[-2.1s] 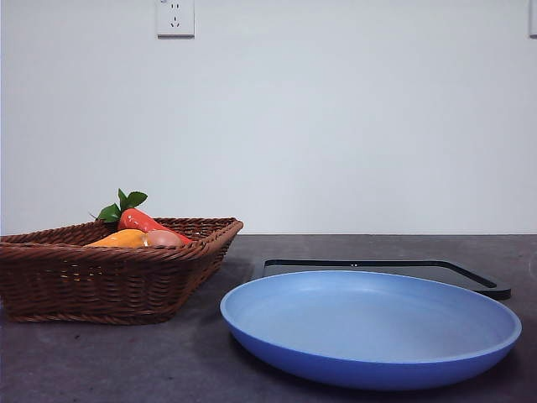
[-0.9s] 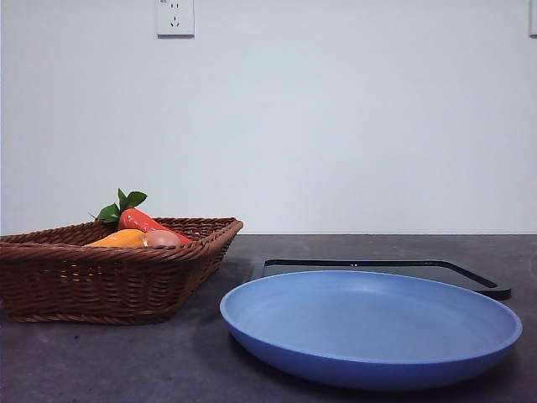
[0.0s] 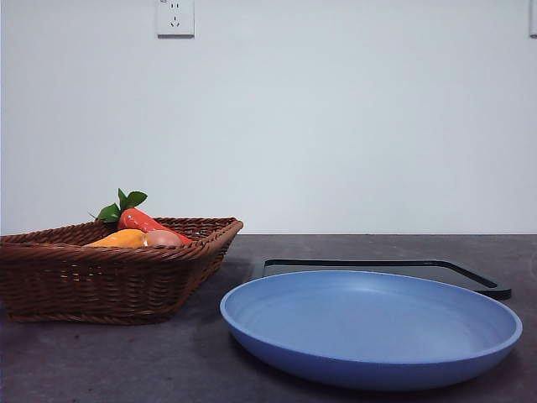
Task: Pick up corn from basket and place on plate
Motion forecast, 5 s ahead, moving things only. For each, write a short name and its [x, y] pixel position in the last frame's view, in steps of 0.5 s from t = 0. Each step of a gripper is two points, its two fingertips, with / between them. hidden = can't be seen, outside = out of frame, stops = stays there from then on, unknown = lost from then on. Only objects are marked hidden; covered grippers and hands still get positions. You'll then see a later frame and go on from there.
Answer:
blue plate: [371, 328] [371, 328] [371, 328] [370, 329] [379, 310] [426, 222] [436, 106] [438, 82] [433, 100] [393, 141] [345, 179]
orange-yellow corn cob: [112, 253] [112, 253] [112, 253] [112, 253] [112, 253] [112, 253] [112, 253] [112, 253] [123, 220] [200, 167] [300, 137]
left gripper: outside outside outside outside outside [1, 49]/[24, 43] [61, 192]/[118, 187] [87, 264]/[146, 258] [105, 232]/[149, 232] [179, 177]/[228, 172] [276, 154]/[331, 136]
right gripper: outside [502, 169]/[535, 188] [457, 294]/[491, 315] [463, 319]/[475, 324] [476, 295]/[486, 299] [525, 190]/[535, 196] [535, 82]/[535, 88] [535, 60]/[535, 66] [531, 78]/[535, 83] [486, 126]/[494, 132] [432, 176]/[438, 180]

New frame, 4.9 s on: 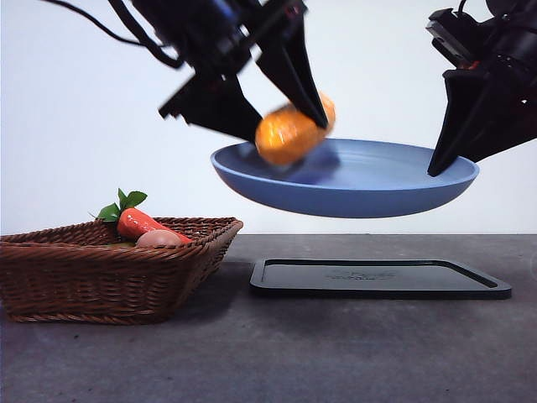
blue plate: [345, 177] [347, 185] [350, 183] [359, 228] [367, 260] stops
orange-yellow corn cob: [294, 129] [321, 166] [341, 166] [373, 220] [373, 254] stops
left gripper: [272, 146]/[326, 128] [292, 185]/[352, 165] [305, 124]/[360, 89] [303, 77]/[357, 36] [300, 73]/[354, 32] [300, 73]/[354, 32] [300, 73]/[353, 33] [310, 67]/[324, 55] [326, 50]/[333, 44] outside outside
right gripper: [431, 175]/[438, 180] [433, 176]/[440, 181] [434, 178]/[441, 182] [438, 219]/[445, 224] [434, 259]/[440, 264] [425, 252]/[450, 270] [459, 118]/[488, 133] outside outside outside outside

